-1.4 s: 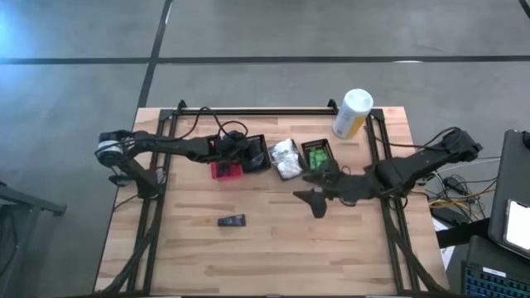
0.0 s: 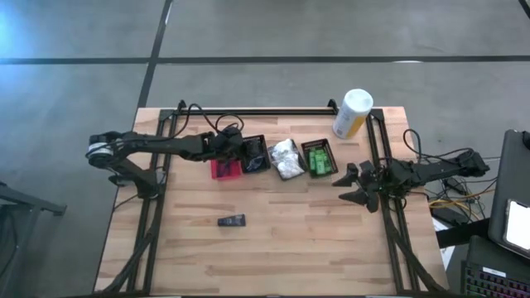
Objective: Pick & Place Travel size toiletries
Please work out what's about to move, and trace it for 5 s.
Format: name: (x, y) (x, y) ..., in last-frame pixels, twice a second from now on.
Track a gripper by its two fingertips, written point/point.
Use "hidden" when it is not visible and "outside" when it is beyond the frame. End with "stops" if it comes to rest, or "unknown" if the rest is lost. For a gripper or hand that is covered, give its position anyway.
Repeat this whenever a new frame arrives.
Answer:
robot's left gripper: (253, 150)/(257, 149) (255, 148)/(258, 147) (256, 145)/(260, 145) (258, 141)/(261, 142) (260, 140)/(263, 141) (260, 141)/(264, 142) (261, 142)/(264, 143) (249, 167)/(252, 171) (236, 225)/(236, 231) (227, 222)/(228, 232) (223, 216)/(223, 230)
robot's right gripper: (338, 196)/(332, 185) (339, 190)/(335, 179) (334, 190)/(331, 180) (334, 190)/(331, 178) (338, 188)/(333, 174) stops

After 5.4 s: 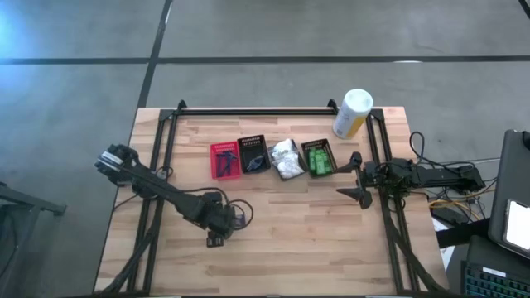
dark blue toiletry tube: (232, 220) (235, 219) (238, 194) (246, 151) (248, 149) (250, 152) (251, 155) hidden (253, 158) stops
robot's left gripper: (223, 217)/(224, 230) (225, 222)/(226, 229) (234, 204)/(238, 208) (247, 159)/(252, 159) (246, 155)/(251, 155) (253, 157)/(258, 156) (252, 158)/(259, 157) (262, 162)/(268, 162) (251, 116)/(259, 118) (251, 93)/(259, 97) (250, 89)/(258, 92)

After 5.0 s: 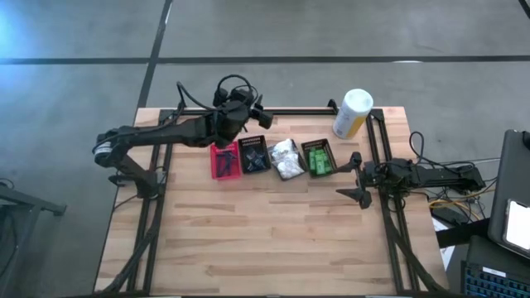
robot's left gripper: (250, 89)/(258, 92) (250, 89)/(259, 93) (254, 102)/(262, 107) (264, 127)/(271, 133) (262, 136)/(269, 141) (263, 138)/(270, 143) (264, 139)/(271, 144) (261, 150)/(265, 156) (239, 152)/(241, 157) (225, 153)/(226, 157) (221, 152)/(222, 156)

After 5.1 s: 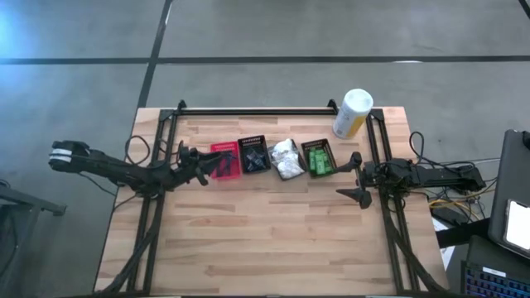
robot's left gripper: (221, 152)/(222, 156) (219, 150)/(220, 153) (220, 152)/(220, 156) (221, 154)/(221, 158) (220, 153)/(221, 157) (218, 147)/(218, 151) (217, 149)/(216, 153) (218, 160)/(217, 167) (214, 158)/(213, 165) (199, 147)/(198, 154) (179, 139)/(176, 145)

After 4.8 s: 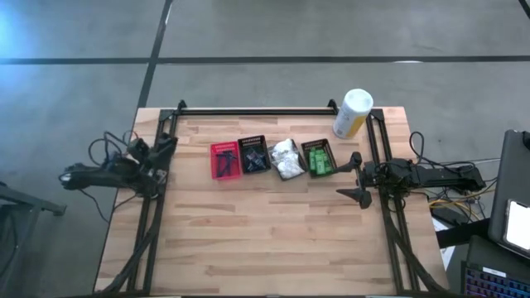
robot's left gripper: (186, 141)/(183, 148) (175, 137)/(171, 144) (197, 151)/(199, 159) (205, 156)/(206, 163) (204, 152)/(206, 159) (204, 152)/(206, 159) (204, 152)/(207, 159) (204, 152)/(207, 159) (195, 139)/(200, 144) stops

